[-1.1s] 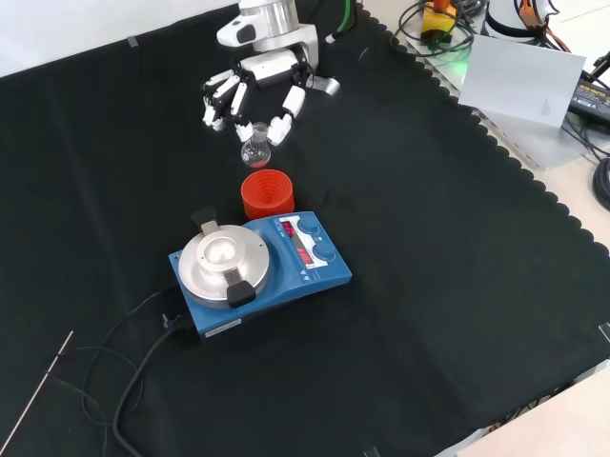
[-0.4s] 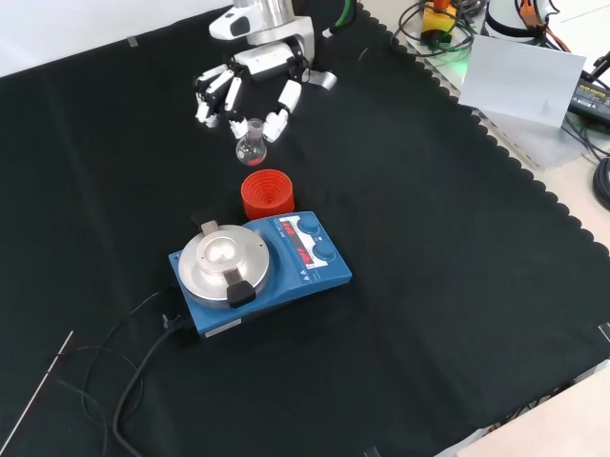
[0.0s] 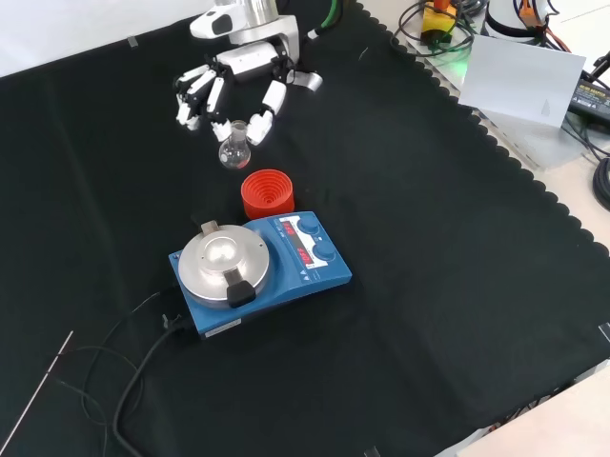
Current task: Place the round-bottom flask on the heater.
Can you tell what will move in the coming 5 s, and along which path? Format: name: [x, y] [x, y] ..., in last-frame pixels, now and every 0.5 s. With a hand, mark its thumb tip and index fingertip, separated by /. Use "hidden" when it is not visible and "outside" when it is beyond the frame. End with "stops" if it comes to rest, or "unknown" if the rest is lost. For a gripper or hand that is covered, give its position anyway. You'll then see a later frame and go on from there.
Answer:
round-bottom glass flask: [235, 148] [229, 166] [233, 188] [226, 205] [222, 220] [221, 232] [220, 235] [220, 239] [219, 243] stops
white five-fingered robot hand: [252, 139]/[225, 136] [247, 157]/[219, 155] [253, 178]/[223, 178] [246, 195]/[216, 196] [240, 210]/[211, 212] [238, 221]/[210, 225] [237, 224]/[208, 228] [235, 228]/[206, 231] [232, 232]/[204, 236] [232, 234]/[204, 239] [233, 231]/[196, 239]

